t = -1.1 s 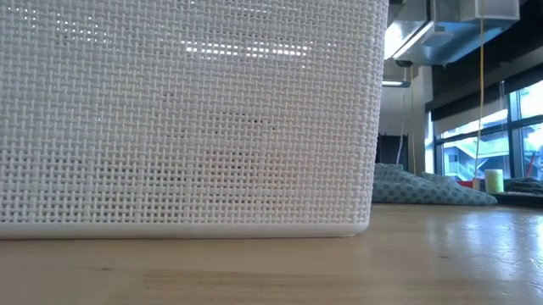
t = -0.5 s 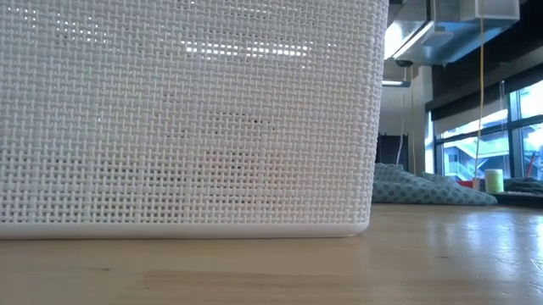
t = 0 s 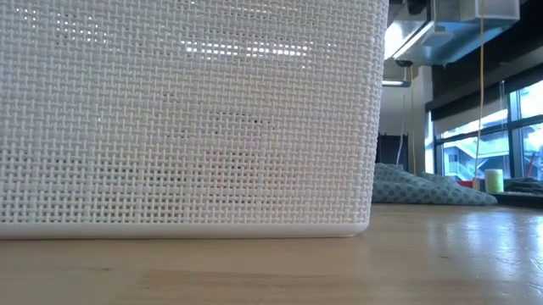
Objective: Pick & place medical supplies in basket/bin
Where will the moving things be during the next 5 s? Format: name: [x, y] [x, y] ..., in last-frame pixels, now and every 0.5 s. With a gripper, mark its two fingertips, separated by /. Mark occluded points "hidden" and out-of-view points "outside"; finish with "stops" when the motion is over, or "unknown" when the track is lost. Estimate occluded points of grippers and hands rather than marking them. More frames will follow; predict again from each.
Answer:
black robot gripper: outside outside [367, 2]/[365, 9] [367, 3]/[365, 12] [367, 2]/[365, 10] [367, 2]/[365, 10] [367, 3]/[365, 12] [368, 12]/[367, 21] [369, 20]/[368, 30] [370, 36]/[369, 47] [370, 71]/[368, 89]

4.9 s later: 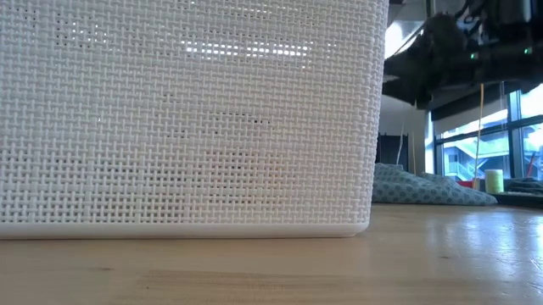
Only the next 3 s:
white woven plastic basket: [188, 117] [194, 119] [199, 121] stops
black robot gripper: [368, 69]/[367, 87] [376, 79]/[376, 95] [387, 86]/[387, 101] [404, 85]/[403, 100] [416, 77]/[414, 95] stops

